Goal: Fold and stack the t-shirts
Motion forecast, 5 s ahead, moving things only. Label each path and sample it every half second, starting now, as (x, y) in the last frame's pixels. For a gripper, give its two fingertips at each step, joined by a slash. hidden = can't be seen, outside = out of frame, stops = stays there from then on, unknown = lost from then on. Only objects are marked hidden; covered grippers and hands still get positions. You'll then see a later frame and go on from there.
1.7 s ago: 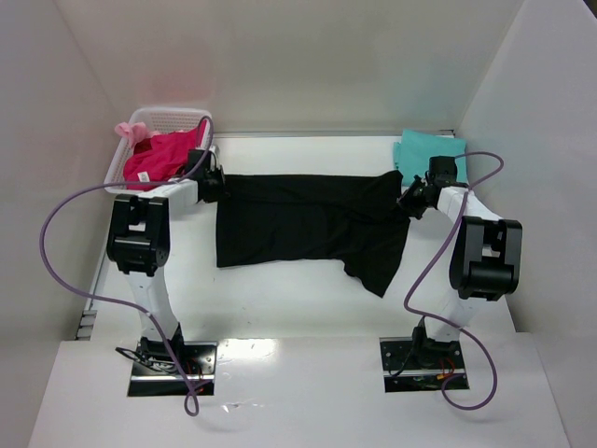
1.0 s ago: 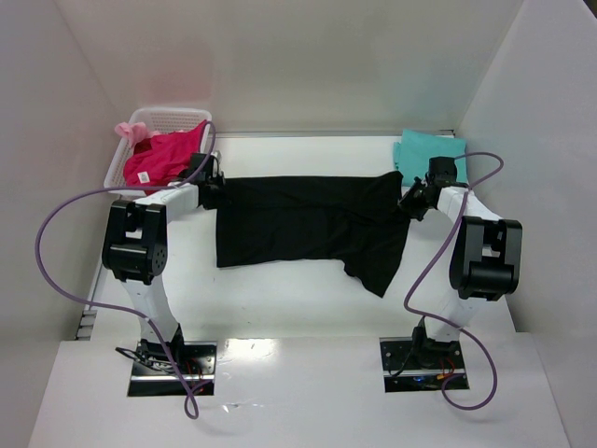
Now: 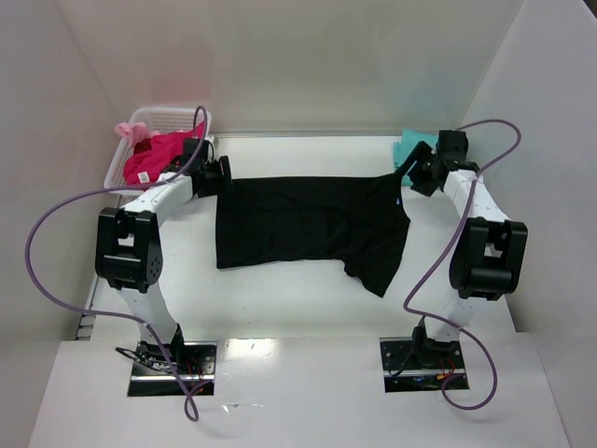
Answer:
left gripper: (209, 195)/(231, 185) (217, 191)/(241, 183) (224, 187)/(249, 182) (224, 186)/(245, 180) (224, 184)/(242, 179) (221, 188)/(239, 182) (220, 199)/(236, 192) (224, 203)/(232, 199) stops
right gripper: (394, 175)/(411, 189) (390, 176)/(406, 188) (388, 177)/(402, 187) (390, 178)/(404, 190) (392, 180)/(407, 192) (392, 181)/(408, 194) (394, 184)/(406, 194) (402, 188)/(406, 192) (406, 187)/(410, 193) (403, 189)/(410, 200) (403, 194)/(409, 204)

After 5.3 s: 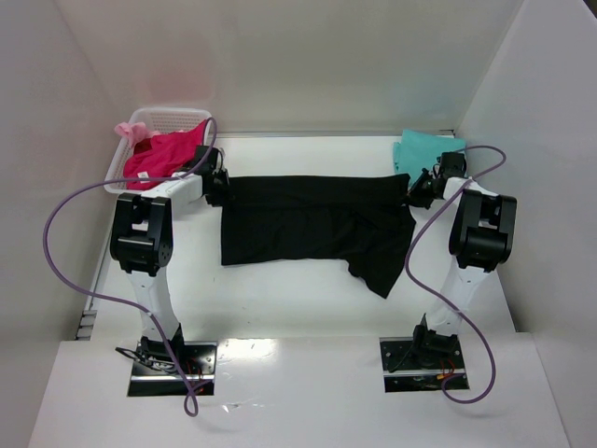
left gripper: (224, 203)/(231, 200) (223, 204)/(233, 200) (220, 197)/(237, 190) (227, 172)/(252, 166) (230, 179)/(254, 174) (233, 187)/(255, 184) (228, 203)/(250, 198) (222, 212)/(244, 207) (218, 212)/(242, 207) (210, 206)/(241, 199) (209, 238)/(242, 231)
right gripper: (406, 198)/(409, 203) (404, 194)/(413, 208) (406, 156)/(415, 165) (401, 170)/(409, 175) (404, 163)/(410, 169) (405, 160)/(410, 165) (398, 179)/(404, 185) (398, 186)/(403, 191) (407, 187)/(411, 192) (400, 181)/(421, 195) (385, 220)/(410, 241)

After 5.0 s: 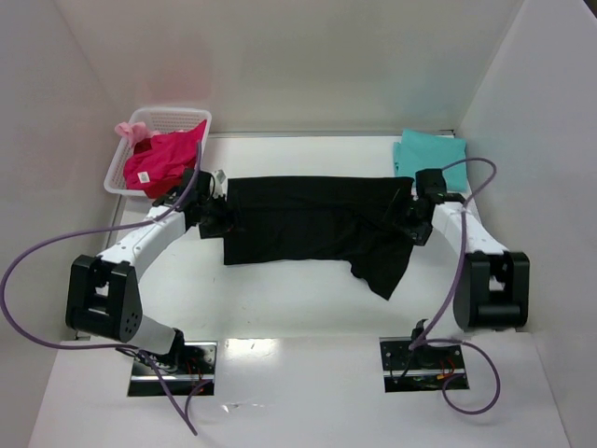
black t-shirt: (327, 225) (327, 225) (327, 225) (327, 225) (327, 225) (326, 225) (317, 227) (312, 228) (307, 228) stops
left gripper: (209, 238)/(243, 231) (210, 239)/(242, 231) (212, 239)/(242, 231) (217, 238)/(246, 232) (228, 237)/(256, 234) (225, 239)/(257, 237) (213, 241)/(247, 238) (207, 241)/(242, 237) (203, 228)/(238, 224) stops
right gripper: (385, 219)/(410, 241) (387, 230)/(409, 247) (389, 237)/(408, 249) (388, 233)/(409, 244) (381, 221)/(409, 239) (378, 215)/(409, 236) (377, 215)/(409, 235) (375, 216)/(408, 237) (371, 204)/(400, 225) (372, 199)/(395, 216) (373, 197)/(394, 210)

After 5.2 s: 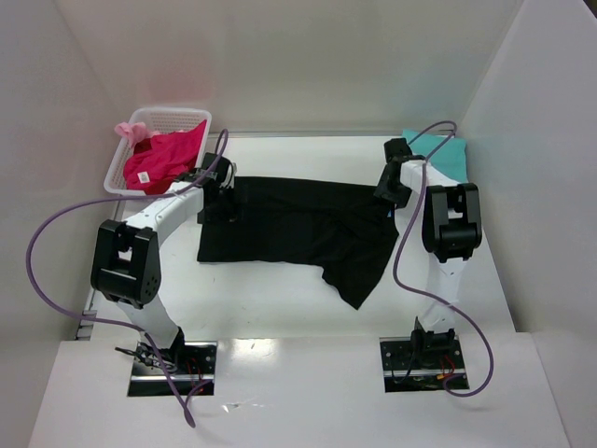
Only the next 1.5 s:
right gripper: (374, 195)/(394, 207) (373, 188)/(391, 199) (374, 179)/(395, 192) (362, 205)/(391, 223)

